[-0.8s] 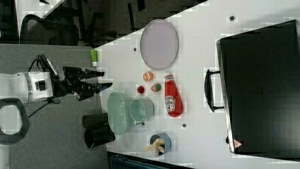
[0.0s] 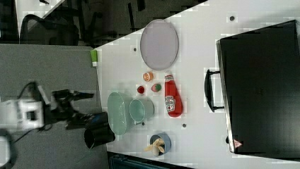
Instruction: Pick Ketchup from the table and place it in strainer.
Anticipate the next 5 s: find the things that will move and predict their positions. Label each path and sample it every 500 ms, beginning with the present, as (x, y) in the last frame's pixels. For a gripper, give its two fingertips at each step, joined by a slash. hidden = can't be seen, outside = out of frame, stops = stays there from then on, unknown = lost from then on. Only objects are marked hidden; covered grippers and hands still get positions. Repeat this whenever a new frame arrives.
red ketchup bottle: (172, 96) (172, 96) (172, 96) (172, 96) (172, 96) (172, 95) (169, 95) (149, 94) (119, 94) (113, 105) (109, 112)
black two-finger gripper: (93, 95)/(100, 117) (121, 95)/(127, 106) (147, 95)/(153, 96) (155, 95)/(162, 96) (165, 96)/(172, 96) (172, 98)/(179, 99) (173, 99)/(179, 100) (154, 99)/(160, 100) (126, 100)/(131, 100) (119, 110)/(123, 110) (114, 116)/(118, 117)

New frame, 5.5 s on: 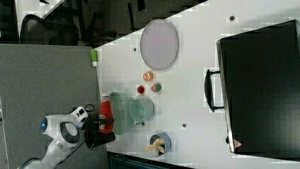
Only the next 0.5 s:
red ketchup bottle: (106, 115) (117, 116)

